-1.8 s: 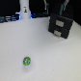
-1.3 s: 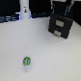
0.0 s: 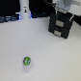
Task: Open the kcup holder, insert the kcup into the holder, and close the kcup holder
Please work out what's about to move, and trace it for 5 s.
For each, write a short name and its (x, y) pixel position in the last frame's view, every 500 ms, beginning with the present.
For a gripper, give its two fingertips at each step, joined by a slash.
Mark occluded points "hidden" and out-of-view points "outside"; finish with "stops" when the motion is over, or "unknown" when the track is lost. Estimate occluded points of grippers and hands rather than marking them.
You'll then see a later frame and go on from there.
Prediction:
black k-cup holder drawer with grey handle: (61, 22) (61, 22) (61, 22) (61, 22) (61, 22) (61, 22) (60, 24) (60, 26) (60, 27) (59, 28) (59, 29)
robot gripper: (57, 20)/(67, 24) (56, 23)/(66, 27) (55, 25)/(65, 29) (56, 25)/(65, 29) (56, 25)/(64, 28) (56, 25)/(63, 28) (54, 28)/(63, 31) (53, 31)/(62, 34) (52, 32)/(62, 35) (52, 33)/(61, 37) (51, 37)/(61, 41)

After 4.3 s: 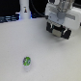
black k-cup holder drawer with grey handle: (59, 27) (59, 29) (58, 30) (59, 30) stops
robot gripper: (52, 32)/(61, 36) (51, 35)/(61, 39) (50, 38)/(60, 43) (48, 37)/(61, 46) (40, 40)/(52, 51) (31, 44)/(39, 58) (25, 48)/(28, 64) (22, 54)/(23, 70) (23, 57)/(24, 73) (25, 58)/(26, 72) (26, 59)/(28, 71)

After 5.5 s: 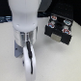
white k-cup with green lid: (27, 64) (32, 55) (42, 40) (50, 29) (58, 20) (62, 17) (65, 15) (64, 16) (62, 19) (62, 21) (62, 18)
robot gripper: (27, 60)/(29, 69) (31, 49)/(34, 61) (39, 35)/(45, 45) (47, 24)/(54, 30) (54, 17)/(62, 21) (58, 15)/(66, 18) (61, 14)/(69, 16) (61, 15)/(68, 18) (59, 18)/(66, 21) (58, 19)/(66, 22) (58, 17)/(66, 19)

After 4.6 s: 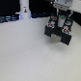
white k-cup with green lid: (62, 21) (62, 18) (61, 19) (60, 22) (60, 25) (59, 26) (59, 26) (59, 26) (59, 26) hidden hidden
robot gripper: (58, 20)/(66, 22) (58, 16)/(66, 19) (58, 17)/(66, 20) (57, 21)/(65, 23) (56, 23)/(65, 25) (55, 22)/(68, 25) (56, 21)/(69, 23) (55, 23)/(69, 25) (53, 29)/(68, 33) (52, 34)/(66, 36) (51, 39)/(64, 39)

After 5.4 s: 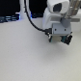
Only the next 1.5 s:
black k-cup holder drawer with grey handle: (59, 30) (60, 27) (60, 25) (61, 23)
robot gripper: (50, 42)/(63, 42) (54, 37)/(64, 37) (57, 33)/(66, 32) (60, 29)/(68, 28)

